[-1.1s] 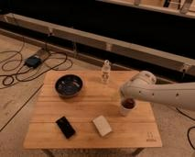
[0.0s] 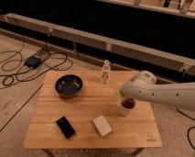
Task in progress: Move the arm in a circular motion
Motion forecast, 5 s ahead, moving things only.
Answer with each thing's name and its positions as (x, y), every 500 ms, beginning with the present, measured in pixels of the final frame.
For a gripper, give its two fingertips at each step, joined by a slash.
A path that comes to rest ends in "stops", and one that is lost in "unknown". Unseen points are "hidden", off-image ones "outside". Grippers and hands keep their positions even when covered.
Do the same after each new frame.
robot's right gripper: (112, 98)/(128, 87) (112, 98)/(128, 87) (112, 98)/(128, 87) (114, 98)/(130, 87) (112, 91)/(126, 80) (105, 82)/(118, 69) (94, 81)/(105, 65) (84, 87)/(93, 69) (82, 95)/(91, 76) (97, 96)/(108, 79) (108, 90)/(120, 75)

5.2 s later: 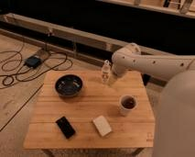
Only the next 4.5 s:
small clear plastic bottle: (106, 72) (104, 72) (98, 74) (92, 77) (94, 80) (95, 82) stops
robot's right gripper: (109, 86)/(120, 72) (99, 80)/(110, 66) (87, 83)/(95, 67) (77, 92)/(84, 73) (84, 103)/(94, 83) (108, 104)/(120, 86) (119, 92)/(132, 78) (111, 87)/(124, 75) (104, 86)/(116, 72) (100, 88)/(112, 74)

